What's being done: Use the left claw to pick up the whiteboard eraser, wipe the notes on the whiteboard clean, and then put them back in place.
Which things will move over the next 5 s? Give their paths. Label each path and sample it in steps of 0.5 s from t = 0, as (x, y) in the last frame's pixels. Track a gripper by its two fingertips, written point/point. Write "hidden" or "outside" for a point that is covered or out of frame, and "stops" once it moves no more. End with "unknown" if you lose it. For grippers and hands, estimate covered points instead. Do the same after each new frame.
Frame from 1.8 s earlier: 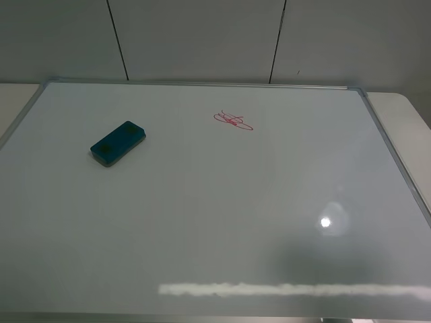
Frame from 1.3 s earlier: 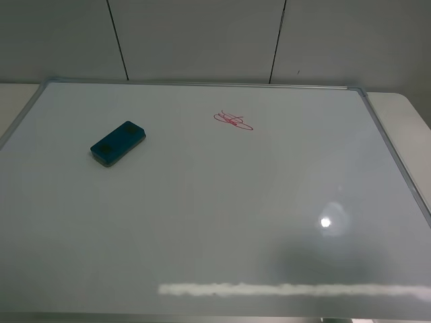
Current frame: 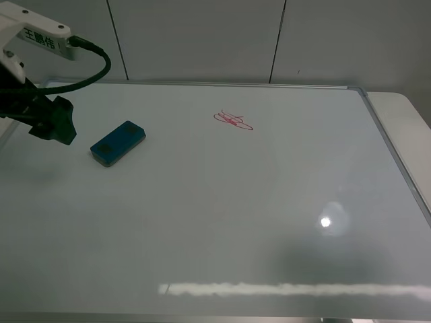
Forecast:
blue whiteboard eraser: (118, 143) (118, 143) (118, 143) (118, 143) (118, 143) (118, 143) (116, 143) (113, 146) (114, 114) (171, 95) (202, 104)
left gripper: (71, 140)/(69, 109) (82, 140)/(79, 112) (94, 141)/(89, 116) (106, 147)/(98, 124) (119, 158)/(106, 135) (122, 159)/(107, 137) (118, 155)/(105, 139) (115, 157)/(103, 142) (116, 125)/(103, 110) (173, 105)/(160, 92) (205, 114)/(192, 102)

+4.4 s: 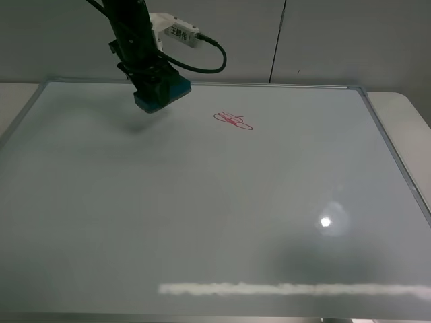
blue whiteboard eraser: (162, 94) (203, 100) (208, 117) (228, 126) (235, 130) (218, 124) (180, 109) (237, 133) (241, 131) (221, 115) (238, 121)
left gripper: (164, 104)/(152, 90) (205, 110)/(192, 98) (211, 127)/(197, 114) (231, 137)/(217, 124) (239, 141)/(224, 128) (224, 135)/(207, 124) (186, 120)/(169, 110) (240, 149)/(223, 136) (243, 147)/(227, 134) (224, 131)/(208, 118) (240, 137)/(224, 125)

